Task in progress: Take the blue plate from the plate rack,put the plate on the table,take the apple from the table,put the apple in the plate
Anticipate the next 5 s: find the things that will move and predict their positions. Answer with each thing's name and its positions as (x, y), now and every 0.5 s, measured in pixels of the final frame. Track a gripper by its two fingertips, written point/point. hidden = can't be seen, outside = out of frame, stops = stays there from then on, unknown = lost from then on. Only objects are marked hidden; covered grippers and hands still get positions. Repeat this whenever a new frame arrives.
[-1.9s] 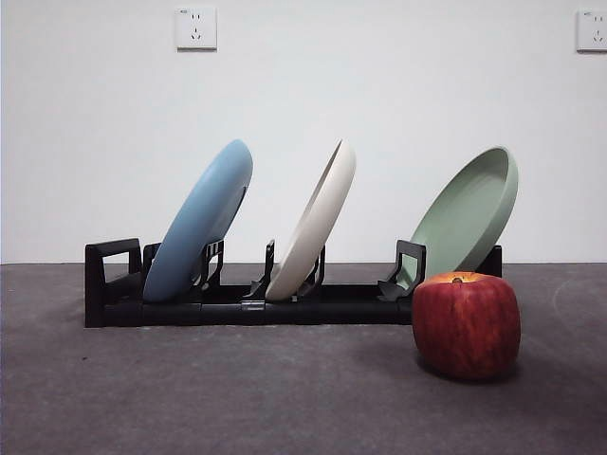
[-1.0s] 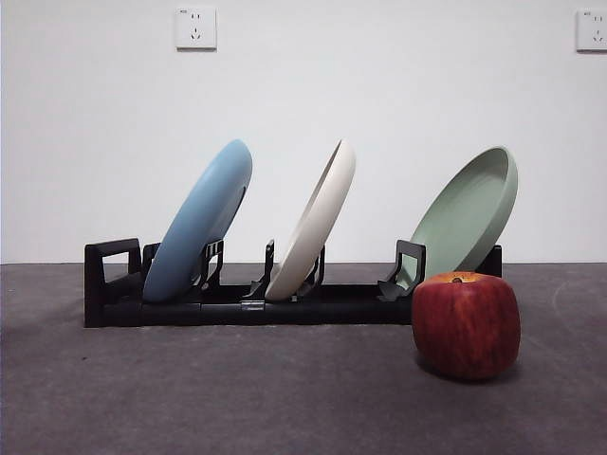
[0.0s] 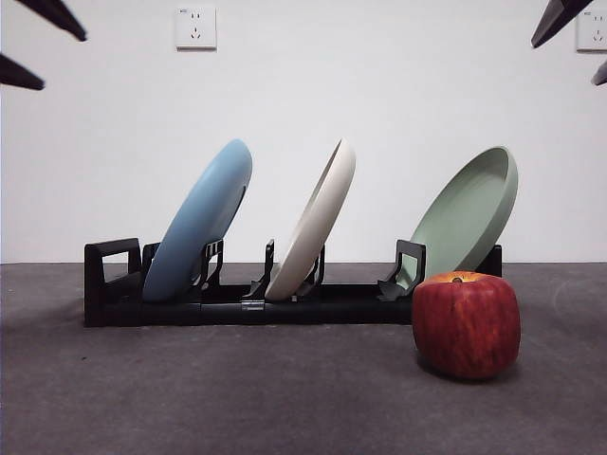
blue plate: (198, 221) (199, 219) (205, 209) (193, 134) (149, 21) (145, 235) (205, 351) (220, 364) stops
red apple: (466, 325) (466, 325) (466, 325) (466, 325) (466, 325) (466, 325) (466, 325) (466, 325) (466, 325) (466, 325) (357, 181)
left gripper: (44, 85)/(85, 39) (171, 93)/(208, 68) (221, 125)/(237, 112) (251, 145)/(255, 139) outside (214, 295)/(224, 289) (272, 392)/(284, 384) (322, 131)/(410, 144) outside outside (8, 35)/(11, 33)
right gripper: (534, 46)/(594, 83) (539, 57)/(600, 98) (541, 61)/(603, 101) (545, 65)/(605, 105) (552, 72)/(605, 113) (558, 75)/(605, 116) (557, 74)/(605, 117) (484, 76)/(576, 126) (427, 245)/(521, 251) (414, 308)/(506, 298) (312, 160)/(401, 170)

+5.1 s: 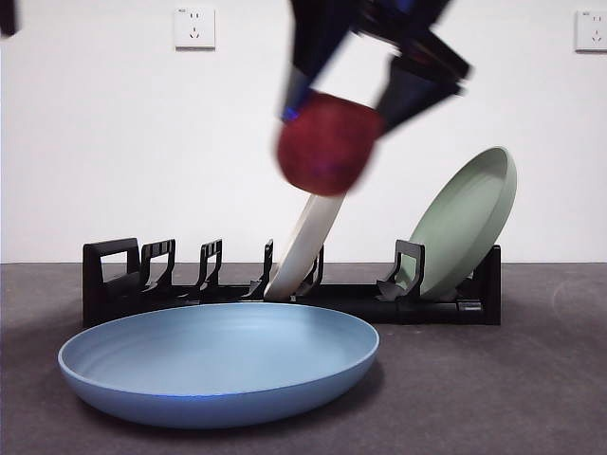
red apple: (328, 143) (243, 280) (231, 316) stops
left gripper: (8, 35)/(11, 33) outside outside (46, 16)/(48, 11) (108, 6)/(111, 3) (115, 66)/(119, 59) (113, 116)/(118, 106) outside outside outside outside
right gripper: (285, 119)/(374, 136) (197, 269)/(289, 261) (180, 309)/(277, 299) (257, 92)/(338, 124) (412, 43)/(432, 54) (471, 111)/(475, 117) (478, 141)/(482, 149) (479, 143)/(483, 151) (480, 143)/(484, 152) (480, 143)/(484, 151) (495, 136)/(500, 144)

